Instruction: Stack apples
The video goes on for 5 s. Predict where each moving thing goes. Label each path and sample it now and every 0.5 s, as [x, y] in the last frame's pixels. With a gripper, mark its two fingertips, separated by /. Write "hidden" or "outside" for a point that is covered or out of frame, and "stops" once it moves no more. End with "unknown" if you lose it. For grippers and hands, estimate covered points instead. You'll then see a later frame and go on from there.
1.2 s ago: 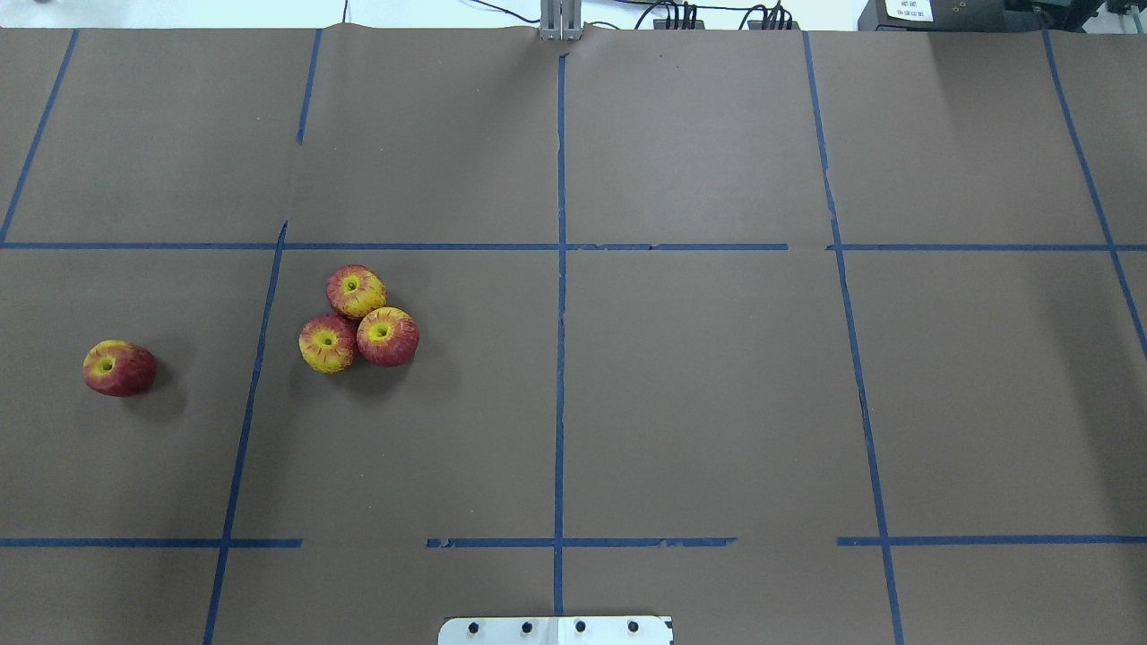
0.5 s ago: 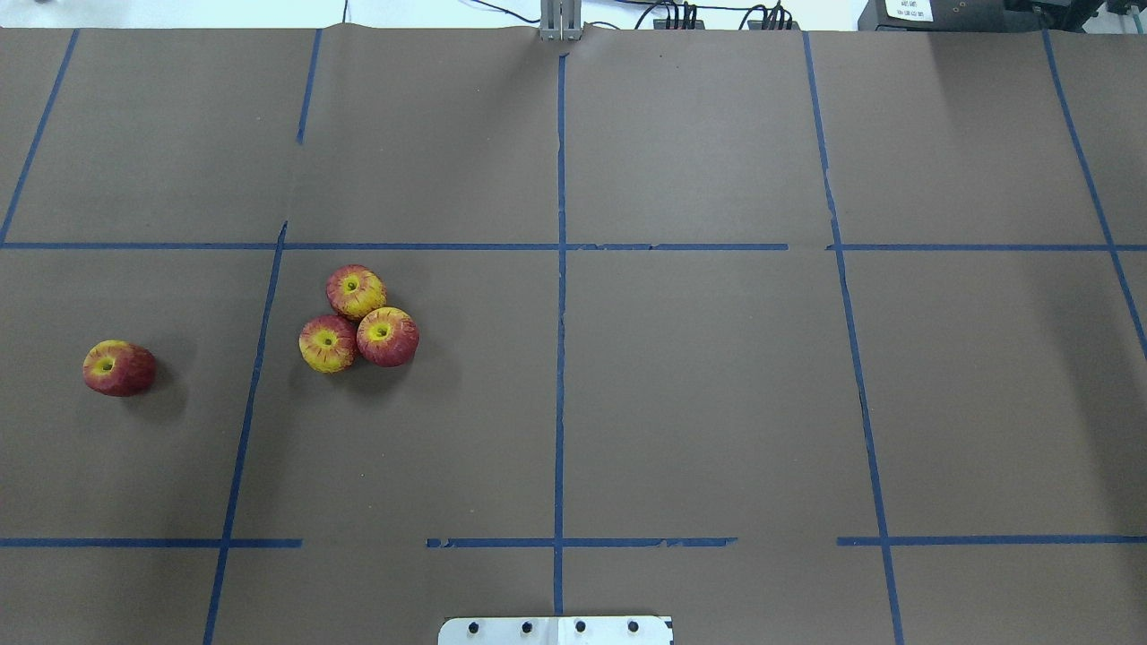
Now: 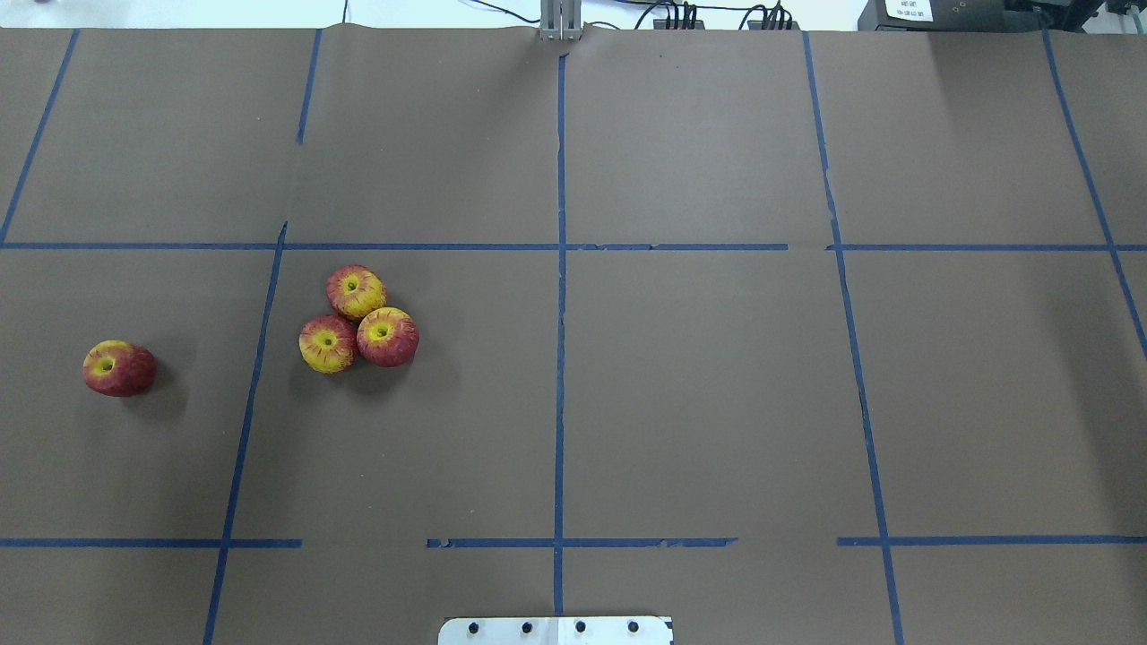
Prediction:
red-yellow apple: [120, 367] [120, 367] [120, 367] [120, 367] [120, 367] [123, 366] [137, 359] [152, 352] [237, 308] [301, 292] [322, 296]
robot's left gripper: outside outside [41, 316]/[109, 314] [67, 337]/[134, 334] [75, 355]/[141, 353] [93, 372]/[157, 371] [107, 374]/[158, 374] [131, 360]/[181, 359] [234, 310]/[288, 298] [309, 303]/[361, 288] [312, 310]/[363, 295]

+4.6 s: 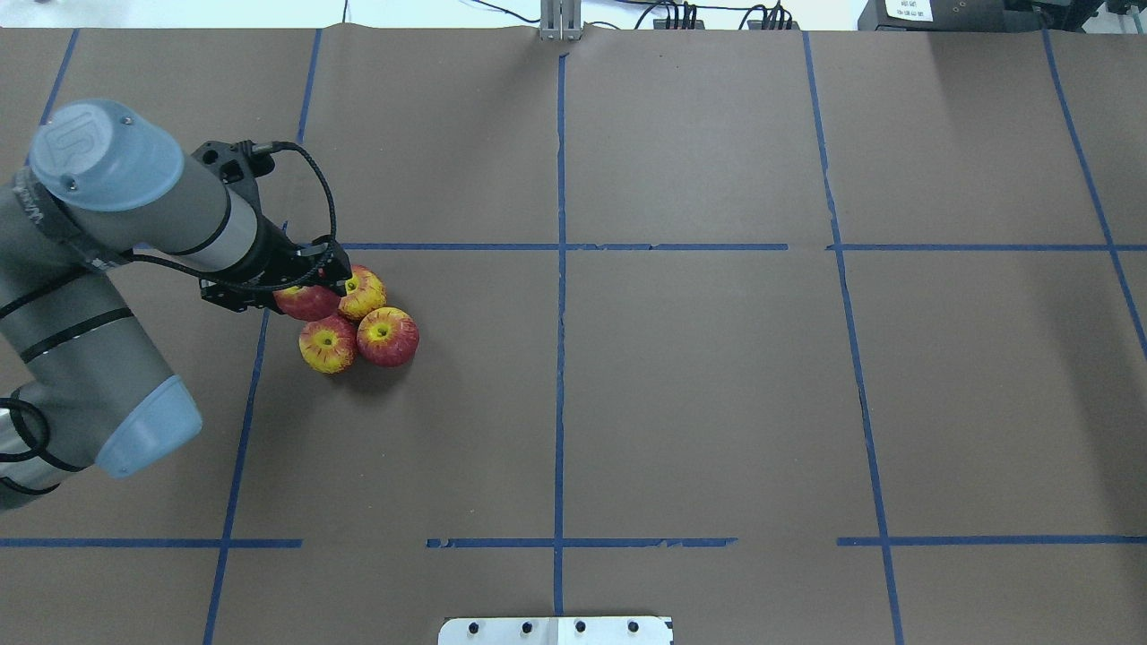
red-yellow apple: [306, 292] [324, 296] [332, 304] [335, 311] stops
robot's left gripper: [312, 304]/[364, 288] [311, 311]/[362, 296] [311, 317]/[363, 302] [316, 327]/[367, 312] [309, 327]/[372, 309] [300, 311]/[370, 291] [222, 239]/[296, 226] [10, 192]/[91, 202] outside outside outside

